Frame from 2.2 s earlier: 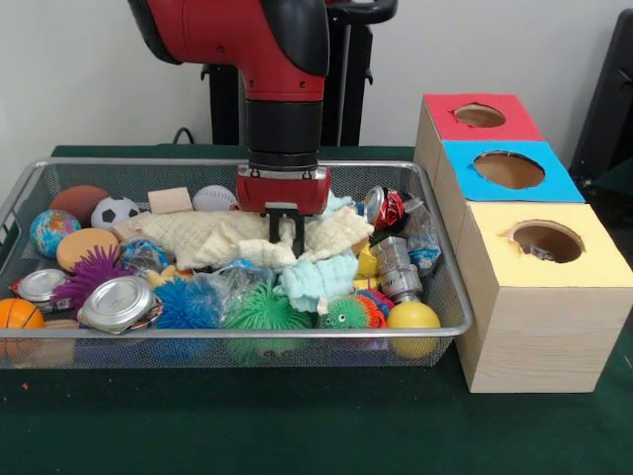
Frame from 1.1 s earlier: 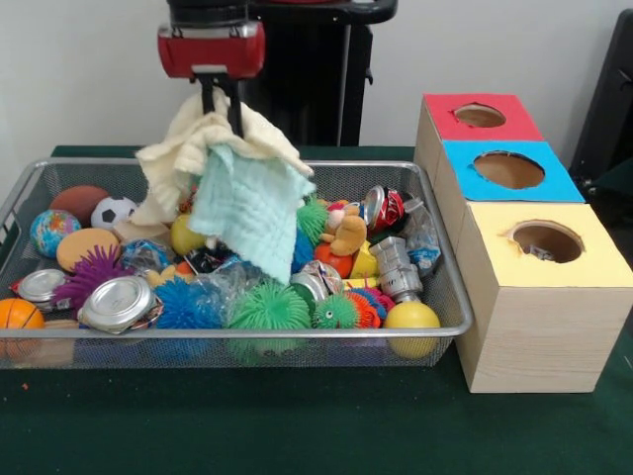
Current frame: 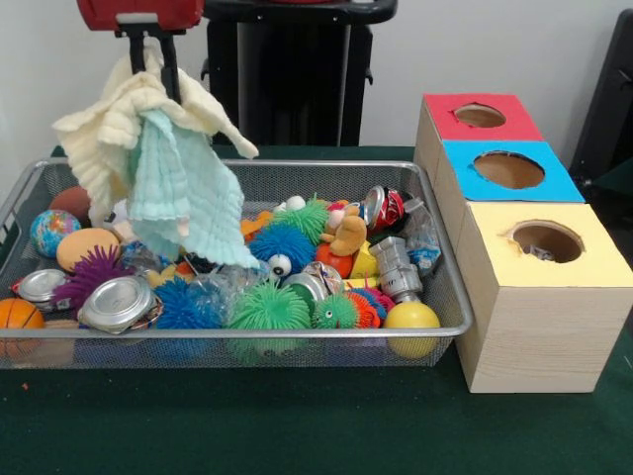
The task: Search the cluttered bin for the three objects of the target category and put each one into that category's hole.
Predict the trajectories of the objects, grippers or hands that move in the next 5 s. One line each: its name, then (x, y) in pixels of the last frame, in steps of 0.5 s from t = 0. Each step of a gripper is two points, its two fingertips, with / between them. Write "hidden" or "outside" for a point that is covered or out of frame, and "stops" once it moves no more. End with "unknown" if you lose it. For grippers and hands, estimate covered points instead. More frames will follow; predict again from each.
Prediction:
cream cloth: (140, 131) (88, 112) (39, 91) (30, 74) (32, 53) (57, 39) (105, 42) (167, 55) (220, 77) (231, 93) (224, 101)
light blue cloth: (190, 188) (135, 178) (83, 160) (78, 146) (80, 133) (100, 116) (152, 113) (208, 118) (250, 136) (260, 155) (252, 166)
gripper: (155, 107)/(148, 107) (92, 83)/(84, 83) (38, 59)/(30, 59) (37, 45)/(28, 45) (35, 22)/(26, 22) outside outside (195, 0)/outside (253, 32)/(245, 32) (258, 56)/(250, 56) (242, 64)/(234, 64)

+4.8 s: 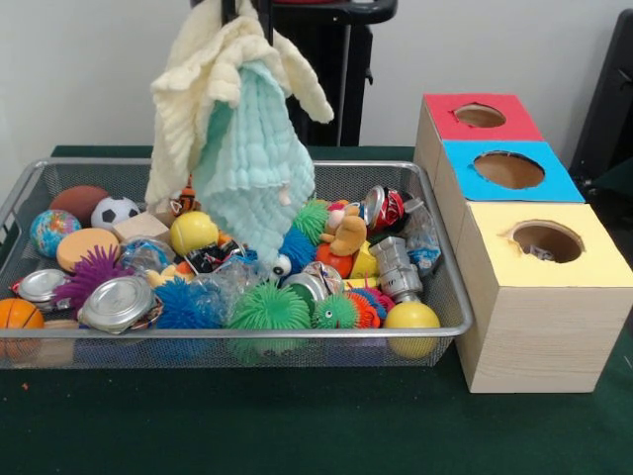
cream cloth: (226, 99) (222, 104) (218, 109) (247, 115) (292, 116) (293, 115) (256, 113) (154, 105) (89, 113) (83, 132) (104, 153)
light blue cloth: (254, 163) (249, 170) (243, 174) (267, 180) (315, 176) (315, 174) (280, 175) (189, 172) (126, 175) (125, 190) (140, 209)
gripper: (250, 59)/(241, 59) (242, 68)/(234, 68) (236, 75)/(228, 75) (258, 87)/(250, 87) (320, 90)/(313, 90) (324, 88)/(318, 88) (296, 87)/(289, 87) (177, 80)/(169, 80) (95, 86)/(87, 85) (92, 106)/(85, 106) (109, 113)/(101, 113)

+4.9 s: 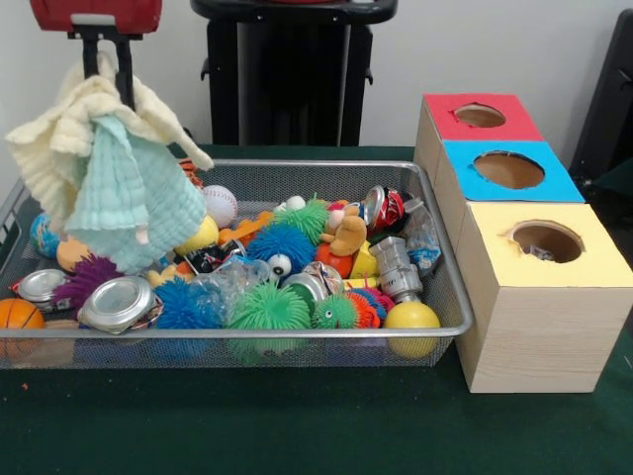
cream cloth: (97, 139) (133, 210) (129, 244) stops
light blue cloth: (136, 194) (156, 269) (163, 273) stops
gripper: (108, 113)/(101, 113) (131, 114)/(83, 114) (133, 115)/(85, 114) (142, 116)/(94, 115) (226, 140)/(180, 141) (352, 155)/(311, 159) (376, 184)/(338, 190) (340, 237)/(302, 241) (313, 254)/(278, 258) (308, 249)/(275, 252) (305, 241)/(273, 242)

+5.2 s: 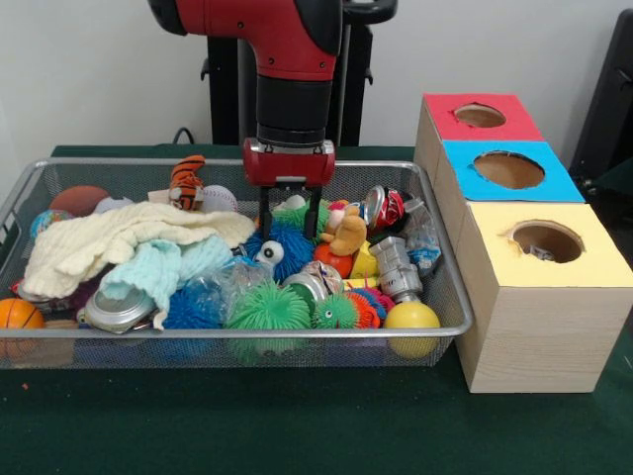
green spiky ball with eyes: (302, 220) (300, 219) (298, 216) (299, 216) (297, 230) (296, 236) (296, 235) (293, 231) (296, 225) stops
plush monkey: (345, 231) (345, 231) (345, 231) (345, 231) (344, 236) (349, 249) (349, 252) (348, 255) (350, 260) stops
crushed red soda can: (386, 208) (386, 208) (386, 208) (386, 208) (390, 203) (383, 204) (374, 211) stops
gripper: (300, 238)/(267, 239) (294, 228)/(262, 227) (315, 208)/(283, 207) (339, 207)/(309, 206) (338, 242)/(307, 241) (338, 264)/(307, 266) (337, 255)/(304, 259) (319, 238)/(286, 245) (296, 235)/(260, 242) (347, 226)/(309, 232) (436, 206)/(398, 213)

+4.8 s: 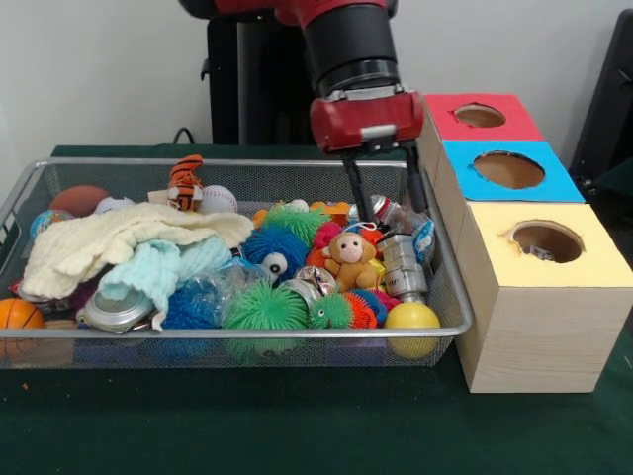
cream cloth: (129, 244) (129, 244) (129, 244) (128, 244) (126, 244) (121, 243) (113, 243) (109, 241) (107, 241) (99, 239) (104, 245)
light blue cloth: (161, 273) (161, 273) (161, 273) (161, 273) (159, 272) (152, 271) (144, 268) (136, 264) (142, 259) (139, 258) (144, 262)
blue spiky ball with eyes: (275, 253) (275, 253) (275, 253) (273, 252) (268, 246) stops
green spiky ball with eyes: (264, 321) (264, 321) (264, 321) (263, 321) (257, 321) (243, 325) (230, 327) (233, 321) (242, 323) stops
plush monkey: (350, 260) (350, 260) (351, 261) (351, 262) (338, 259) (336, 254) (335, 268) (360, 299) (365, 301) stops
multicolored spiky caterpillar: (353, 311) (353, 311) (353, 311) (350, 311) (335, 308) (302, 302) (265, 290) (295, 297) (310, 315) stops
crushed patterned can: (308, 289) (308, 289) (308, 289) (304, 287) (289, 278) (270, 267) (251, 261) (257, 265) (265, 267) stops
crushed clear plastic bottle: (225, 290) (225, 290) (225, 290) (224, 289) (222, 285) (208, 278) (192, 276) (181, 265) (204, 280) stops
flattened silver can: (119, 307) (119, 307) (119, 307) (119, 307) (118, 307) (113, 308) (107, 308) stops
gripper: (411, 211)/(372, 218) (447, 214)/(408, 221) (428, 261)/(389, 268) (392, 305)/(355, 311) (348, 305)/(314, 309) (298, 293)/(264, 296) (260, 279)/(224, 280) (211, 244)/(175, 242) (179, 231)/(141, 227) (129, 220)/(88, 212) (68, 219)/(23, 209)

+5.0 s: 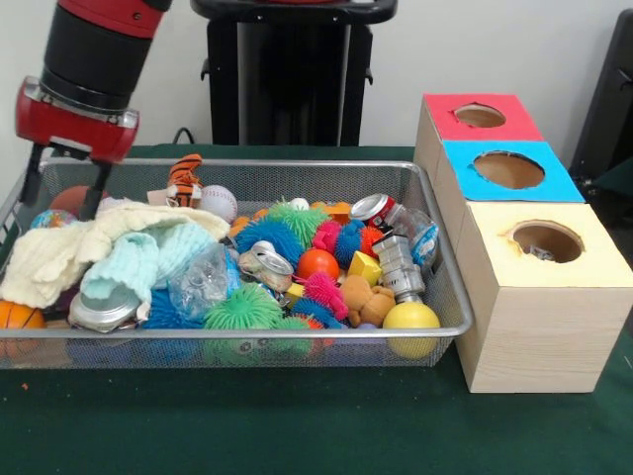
cream cloth: (104, 245) (101, 249) (100, 254) (101, 254) (102, 253) (101, 253) (98, 252) (79, 251) (73, 250) (72, 249) (71, 241)
light blue cloth: (144, 262) (150, 264) (160, 267) (164, 267) (165, 265) (164, 265) (155, 266) (119, 266) (114, 266) (115, 261) (123, 239)
green spiky ball with eyes: (242, 323) (242, 323) (242, 323) (242, 323) (242, 323) (242, 323) (234, 323) (226, 325) (225, 325) (227, 324) (235, 322)
crushed patterned can: (265, 267) (266, 267) (268, 268) (270, 268) (270, 268) (265, 266) (245, 265) (235, 267) (233, 267) (239, 267) (259, 265)
crushed clear plastic bottle: (204, 280) (205, 280) (207, 279) (210, 278) (211, 278) (209, 279) (188, 286) (150, 289) (144, 290) (146, 283) (154, 257)
flattened silver can: (105, 308) (110, 308) (114, 307) (109, 305) (111, 305) (111, 305) (108, 304) (76, 306) (69, 306) (72, 305) (89, 302)
gripper: (70, 218)/(25, 208) (79, 277)/(35, 272) (90, 306)/(44, 303) (211, 321)/(169, 322) (315, 300)/(278, 304) (319, 283)/(285, 285) (253, 290)/(216, 289) (218, 295)/(179, 292) (212, 298)/(173, 296) (210, 294)/(171, 290) (215, 257)/(179, 253)

